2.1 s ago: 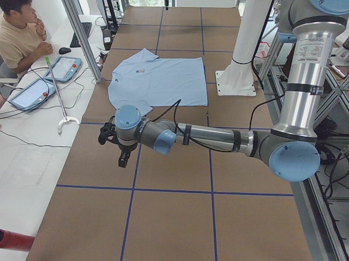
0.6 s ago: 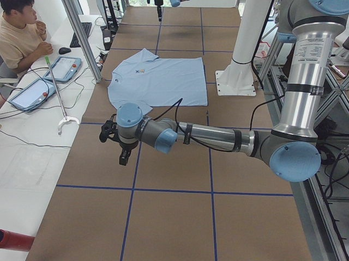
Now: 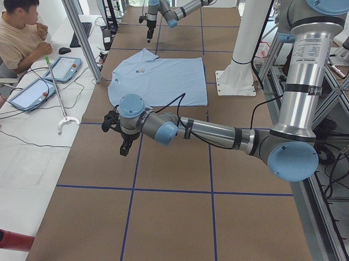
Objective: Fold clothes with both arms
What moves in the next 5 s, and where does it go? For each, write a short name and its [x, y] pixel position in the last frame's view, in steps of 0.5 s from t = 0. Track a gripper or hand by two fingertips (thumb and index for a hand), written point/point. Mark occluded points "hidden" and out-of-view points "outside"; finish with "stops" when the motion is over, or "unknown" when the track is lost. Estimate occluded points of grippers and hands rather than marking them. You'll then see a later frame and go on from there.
hand on the right: [37, 26]/[37, 23] [38, 26]/[37, 22] [38, 26]/[37, 22] [37, 25]/[37, 22] [41, 27]/[43, 24] [49, 31]/[56, 29] [45, 29]/[50, 26] [37, 26]/[38, 22] [36, 25]/[35, 21] stops
robot's left gripper: [126, 152]/[134, 136] [127, 152]/[135, 136] [127, 152]/[135, 135] [127, 152]/[135, 136] [127, 152]/[135, 136] [127, 151]/[135, 135] [128, 148]/[136, 132] [125, 131]/[133, 117] [128, 126]/[132, 113] [131, 126]/[133, 114] [131, 125]/[133, 115]
robot's right gripper: [149, 44]/[151, 40] [145, 49]/[148, 46] [145, 51]/[147, 48] [145, 51]/[146, 50] [142, 54]/[142, 54] [139, 64]/[139, 64] [135, 66]/[137, 65] [132, 60]/[137, 57] [135, 46]/[140, 45] [142, 39]/[146, 37] [145, 38]/[148, 36]

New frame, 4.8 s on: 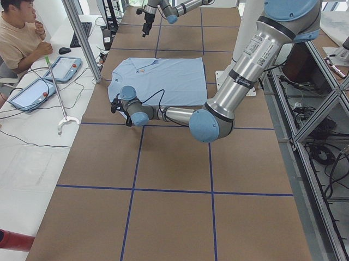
hand on the left: [50, 46]/[53, 51] [50, 46]/[53, 51] [45, 40]/[49, 43] [39, 34]/[45, 35] [33, 28]/[42, 27] [34, 28]/[43, 28] [34, 30]/[41, 28] [33, 31]/[39, 29] [31, 30]/[36, 27] [28, 27]/[32, 25] [24, 25]/[29, 23]
hand on the right: [35, 25]/[35, 21] [35, 25]/[35, 21] [40, 30]/[41, 28] [45, 35]/[49, 36] [49, 39]/[55, 43] [50, 39]/[56, 43] [50, 40]/[56, 43] [50, 40]/[56, 44] [49, 40]/[55, 44] [47, 40]/[53, 44] [45, 40]/[50, 44]
robot's left gripper: [131, 125]/[133, 115] [132, 125]/[134, 116] [132, 125]/[134, 118] [132, 117]/[132, 117] [132, 100]/[132, 100] [135, 90]/[135, 90] [139, 87]/[140, 82] [154, 84]/[154, 74] [170, 83]/[169, 73] [174, 86]/[173, 75] [176, 88]/[175, 78]
robot's right gripper: [144, 38]/[148, 36] [145, 38]/[148, 36] [145, 38]/[148, 36] [144, 38]/[147, 36] [144, 38]/[148, 36] [145, 40]/[148, 37] [145, 42]/[149, 39] [156, 48]/[161, 47] [185, 52]/[189, 50] [199, 58]/[203, 55] [201, 58]/[202, 57]

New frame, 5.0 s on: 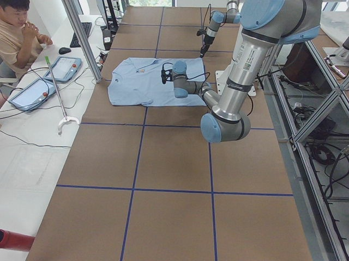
hand on the left: [25, 25]/[29, 22] [24, 30]/[29, 28] [23, 35]/[29, 35] [18, 36]/[24, 35] [10, 35]/[14, 29] [11, 36]/[17, 31] [13, 37]/[20, 34] [13, 37]/[19, 33] [12, 36]/[18, 33] [12, 36]/[19, 33] [20, 37]/[27, 36]
hand on the right: [46, 40]/[51, 45] [39, 39]/[41, 40] [32, 38]/[31, 36] [28, 36]/[26, 31] [26, 33]/[25, 25] [24, 35]/[21, 30] [23, 37]/[17, 35] [21, 37]/[15, 36] [20, 37]/[13, 36] [20, 37]/[13, 37] [24, 39]/[18, 38]
robot's left gripper: [176, 88]/[175, 77] [176, 89]/[176, 79] [177, 90]/[176, 79] [176, 90]/[175, 79] [176, 90]/[175, 79] [177, 91]/[176, 80] [187, 91]/[184, 80] [204, 93]/[200, 84] [212, 102]/[207, 96] [211, 104]/[207, 98] [210, 105]/[206, 100]

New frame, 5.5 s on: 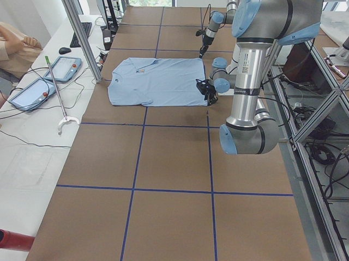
light blue shirt: [159, 82] [159, 82] [159, 82] [158, 82] [158, 81] [157, 81] [155, 81] [154, 82] [148, 82] [145, 82] [144, 82]
hand on the left: [27, 38]/[35, 40] [26, 37]/[34, 40] [25, 37]/[33, 40] [25, 37]/[33, 40] [25, 37]/[33, 40] [19, 36]/[26, 37] [13, 34]/[18, 33] [6, 33]/[11, 30] [7, 34]/[13, 33] [8, 35]/[15, 35] [7, 35]/[16, 34]
hand on the right: [29, 41]/[23, 40] [27, 41]/[22, 39] [26, 40]/[20, 39] [26, 40]/[20, 39] [26, 40]/[20, 39] [25, 39]/[19, 38] [24, 39]/[18, 37] [23, 38]/[17, 36] [20, 36]/[15, 34] [19, 35]/[13, 33] [18, 36]/[12, 33]
robot's left gripper: [209, 105]/[205, 100] [209, 106]/[205, 101] [208, 106]/[205, 102] [207, 103]/[206, 103] [207, 98]/[207, 98] [212, 91]/[212, 91] [204, 85]/[204, 85] [178, 86]/[178, 86] [150, 92]/[150, 92] [135, 92]/[135, 92] [128, 90]/[128, 90]
robot's right gripper: [200, 59]/[200, 59] [200, 59]/[200, 59] [200, 59]/[200, 59] [200, 59]/[200, 59] [200, 58]/[200, 58] [207, 51]/[207, 51] [200, 48]/[200, 48] [172, 51]/[172, 51] [149, 48]/[149, 48] [140, 50]/[140, 50] [139, 52]/[139, 52]

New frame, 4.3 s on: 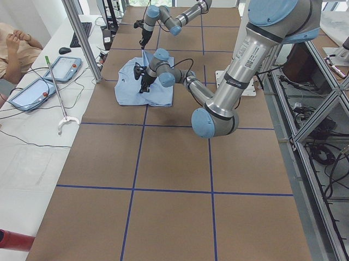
hand on the right: [19, 35]/[14, 33] [18, 36]/[12, 33] [17, 36]/[11, 34] [18, 37]/[11, 35] [19, 38]/[11, 37] stops
robot's left gripper: [141, 93]/[141, 93] [131, 90]/[131, 90] [127, 94]/[127, 93] [124, 98]/[124, 97] [122, 99]/[122, 95] [123, 96]/[123, 92] stops
robot's right gripper: [143, 50]/[143, 50] [139, 51]/[139, 51] [139, 52]/[139, 52] [139, 53]/[139, 53] [138, 53]/[140, 51] [154, 54]/[158, 52] [162, 59]/[167, 57] [164, 61]/[170, 59] [165, 60]/[170, 58] [166, 60]/[171, 58] [169, 60]/[169, 60]

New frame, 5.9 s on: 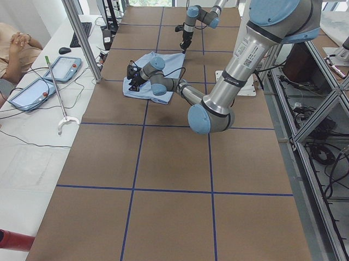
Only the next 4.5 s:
light blue shirt: [154, 77] [171, 73] [187, 70] [187, 70] [187, 70] [187, 70] [187, 70] [187, 70] [187, 70] [181, 72]
hand on the left: [13, 37]/[20, 33] [10, 34]/[16, 30] [8, 30]/[13, 28] [8, 30]/[14, 28] [9, 31]/[15, 29] [9, 31]/[16, 29] [10, 31]/[17, 30] stops
robot's left gripper: [130, 90]/[130, 85] [149, 81]/[149, 76] [164, 83]/[164, 78] [178, 93]/[176, 86] [182, 95]/[179, 89] [186, 96]/[183, 90] [186, 94]/[184, 89] [185, 94]/[184, 91] [183, 94]/[182, 92] [169, 95]/[169, 94]
robot's right gripper: [184, 54]/[184, 54] [214, 55]/[214, 55] [209, 55]/[212, 52] [179, 55]/[185, 52] [171, 55]/[177, 52] stops

